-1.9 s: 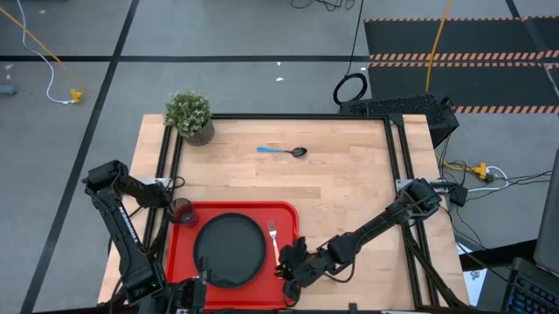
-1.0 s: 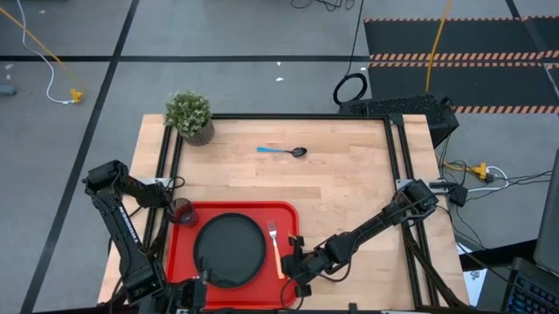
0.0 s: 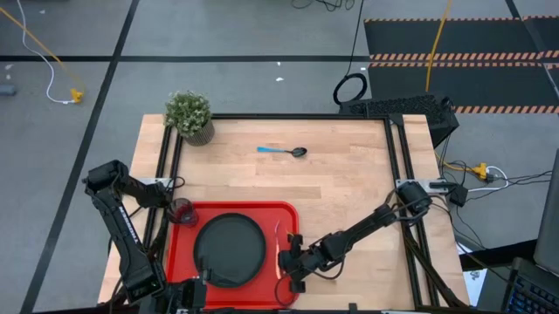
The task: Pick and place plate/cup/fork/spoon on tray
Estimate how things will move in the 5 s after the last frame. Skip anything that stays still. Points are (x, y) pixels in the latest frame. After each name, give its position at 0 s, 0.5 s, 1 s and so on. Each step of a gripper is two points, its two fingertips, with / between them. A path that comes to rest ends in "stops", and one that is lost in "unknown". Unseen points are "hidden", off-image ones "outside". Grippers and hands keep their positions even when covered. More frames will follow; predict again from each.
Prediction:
robot's left gripper: (236, 285)/(234, 309) (236, 285)/(234, 309) (242, 275)/(241, 299) (243, 275)/(242, 298) (243, 274)/(242, 298) (243, 274)/(242, 298) (243, 273)/(241, 297) stops
robot's right gripper: (278, 265)/(278, 265) (274, 255)/(274, 255) (279, 227)/(279, 227) (275, 228)/(275, 228) (275, 228)/(275, 228) (273, 227)/(273, 227) (270, 226)/(270, 226) (272, 230)/(272, 230) (283, 230)/(283, 230) (280, 224)/(280, 224) (276, 222)/(276, 222)

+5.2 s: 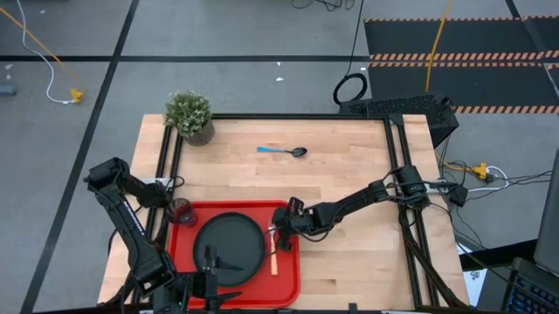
robot's left gripper: (244, 270)/(243, 293) (243, 269)/(243, 292) (244, 269)/(244, 292) (245, 269)/(244, 292) (245, 269)/(244, 292) (245, 269)/(244, 292) (247, 265)/(247, 288) (247, 261)/(249, 284) (255, 246)/(260, 267) (263, 232)/(270, 252) (265, 230)/(271, 250)
robot's right gripper: (274, 224)/(274, 224) (273, 225)/(273, 225) (278, 251)/(278, 251) (276, 261)/(276, 261) (273, 263)/(273, 263) (281, 247)/(281, 247) (276, 243)/(275, 237) (274, 241)/(268, 234) (275, 240)/(268, 234) (275, 241)/(267, 237) (274, 239)/(272, 238)

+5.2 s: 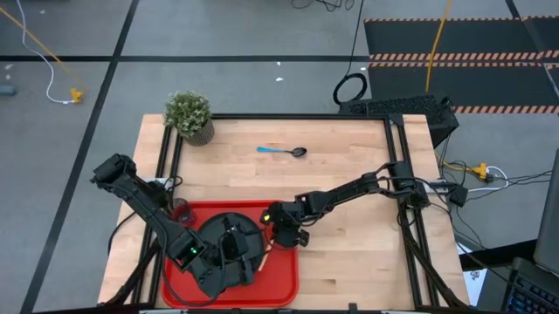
fork with peach handle: (271, 244) (279, 249) (285, 252) (293, 249) (296, 247) (296, 248) (282, 245) (269, 241) (274, 240) (282, 242) (285, 245)
robot's left gripper: (265, 230)/(271, 250) (265, 230)/(271, 250) (270, 231)/(277, 250) (281, 259)/(286, 280) (275, 256)/(281, 274) (269, 252)/(275, 266) (267, 254)/(268, 257) (245, 253)/(246, 255) (264, 249)/(266, 251) (272, 252)/(275, 256) (275, 252)/(277, 256)
robot's right gripper: (273, 238)/(273, 238) (279, 243)/(279, 243) (286, 247)/(286, 247) (297, 243)/(297, 243) (299, 242)/(299, 242) (295, 251)/(295, 251) (292, 243)/(291, 242) (294, 233)/(294, 221) (288, 240)/(287, 229) (284, 247)/(283, 240) (283, 244)/(283, 244)

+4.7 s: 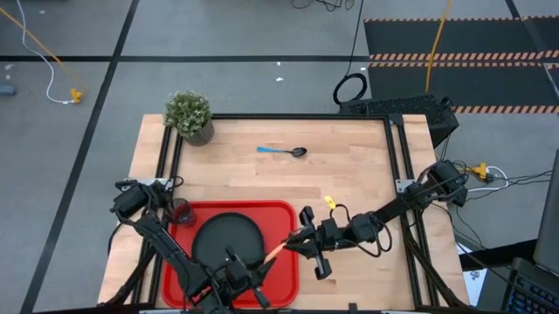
fork with peach handle: (284, 244) (286, 245) (287, 246) (288, 248) (283, 247) (279, 241) (273, 247) (272, 246) (273, 243) (274, 241) (278, 240)
robot's left gripper: (274, 252)/(276, 255) (276, 254)/(278, 257) (277, 255)/(279, 258) (279, 257)/(284, 267) (248, 260)/(255, 286) (245, 250)/(252, 269) (251, 242)/(259, 260) (251, 241)/(259, 259) (252, 244)/(260, 262) stops
robot's right gripper: (284, 245)/(284, 245) (284, 247)/(283, 243) (286, 251)/(284, 242) (285, 248)/(284, 247) (278, 246)/(278, 245) (273, 239)/(274, 238) (268, 243)/(268, 243) (267, 242)/(268, 241) (269, 240)/(270, 239) (270, 241)/(274, 238) (275, 238)/(282, 232)

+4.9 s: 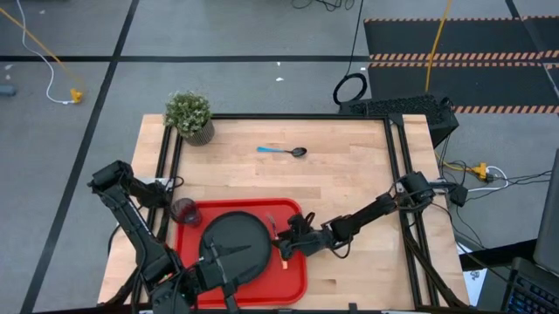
fork with peach handle: (277, 241) (282, 238) (282, 238) (282, 238) (282, 238) (282, 238) (283, 237) (285, 232) (281, 247) (285, 247) (291, 248)
black round plate: (235, 248) (249, 249) stops
robot's left gripper: (251, 246)/(259, 264) (251, 246)/(259, 264) (255, 251)/(261, 270) (256, 251)/(261, 270) (254, 254)/(259, 273) (254, 254)/(259, 273) (253, 256)/(258, 275) (251, 258)/(256, 278) (248, 266)/(252, 285) (251, 265)/(253, 284) (261, 250)/(263, 267)
robot's right gripper: (273, 240)/(279, 233) (279, 234)/(286, 227) (286, 251)/(291, 242) (286, 271)/(292, 260) (290, 266)/(296, 255) (285, 257)/(293, 247) (290, 246)/(292, 244) (296, 239)/(297, 238) (286, 264)/(287, 263) (287, 264)/(289, 263) (296, 265)/(297, 264)

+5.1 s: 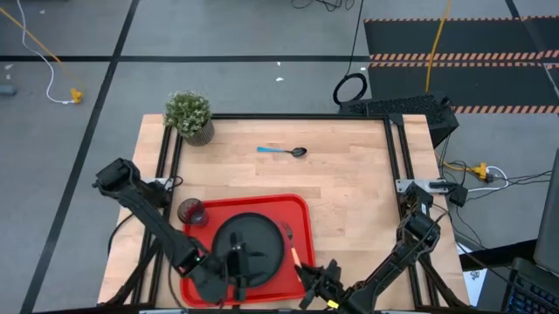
fork with peach handle: (293, 248) (281, 249) (270, 250) (262, 254) (255, 257) (255, 257) (255, 258) (266, 248) (272, 241) (272, 222) (265, 215)
robot's left gripper: (266, 255)/(267, 271) (278, 260)/(275, 276) (282, 253)/(277, 269) (269, 258)/(259, 276) (268, 261)/(262, 273) (265, 267)/(263, 270) (264, 269)/(263, 272) (275, 256)/(274, 259) (281, 246)/(280, 249) (283, 223)/(284, 225) (278, 211)/(279, 214)
robot's right gripper: (296, 265)/(297, 263) (298, 264)/(299, 262) (284, 263)/(285, 261) (271, 267)/(272, 264) (270, 265)/(271, 262) (267, 260)/(269, 257) (267, 261)/(269, 256) (279, 252)/(290, 240) (283, 247)/(300, 232) (276, 228)/(295, 215) (273, 218)/(288, 207)

